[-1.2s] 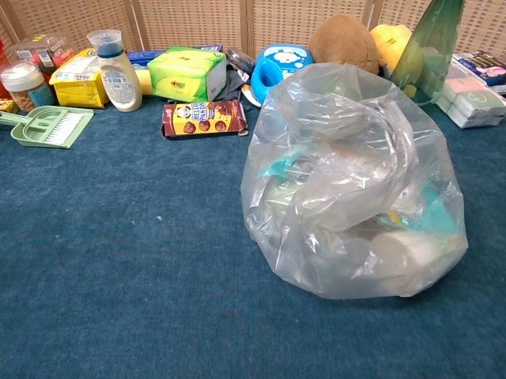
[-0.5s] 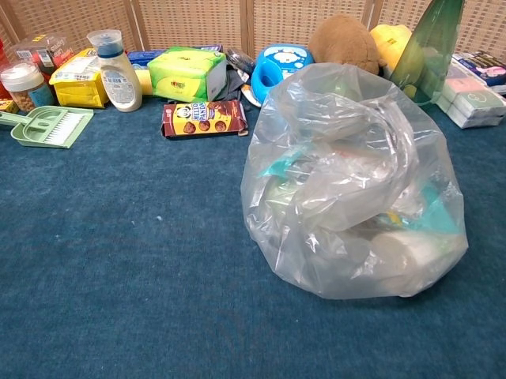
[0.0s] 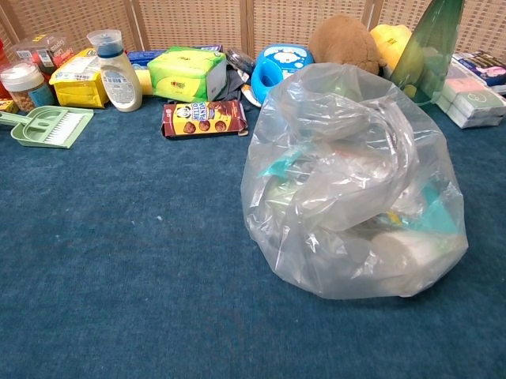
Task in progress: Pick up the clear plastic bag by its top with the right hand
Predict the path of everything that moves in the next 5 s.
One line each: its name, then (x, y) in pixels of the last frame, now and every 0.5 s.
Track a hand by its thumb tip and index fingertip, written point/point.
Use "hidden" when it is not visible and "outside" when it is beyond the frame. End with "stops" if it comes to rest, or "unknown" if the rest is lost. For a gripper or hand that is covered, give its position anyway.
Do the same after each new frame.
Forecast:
clear plastic bag with items inside: (353, 186) (353, 186) (353, 186) (350, 189) (345, 191) (329, 182) (322, 168) (319, 158) (315, 150) stops
right robot hand: outside (503, 114)/(436, 139) (423, 126)/(378, 150) (369, 87)/(313, 148) (333, 36)/(253, 137) (383, 0)/(240, 40) (395, 0)/(251, 6) (391, 0)/(251, 0) (381, 0)/(244, 0) (383, 0)/(247, 0) (396, 0)/(258, 0)

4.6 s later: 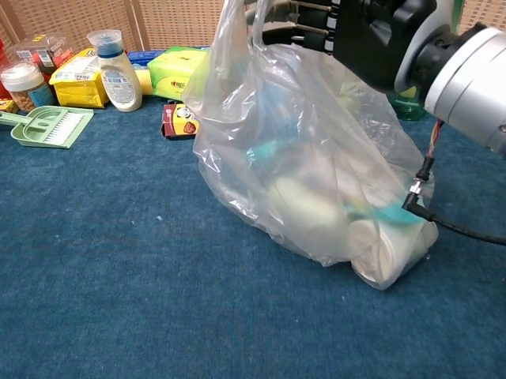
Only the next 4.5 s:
clear plastic bag with items inside: (311, 150) (314, 151) (319, 150) (321, 147) (329, 137) (337, 130) (351, 123) (362, 97) (378, 69) (419, 79)
right robot hand: (383, 0)/(247, 0) (399, 0)/(261, 0) (403, 0)/(265, 0) (387, 0)/(265, 0) outside outside outside outside outside outside

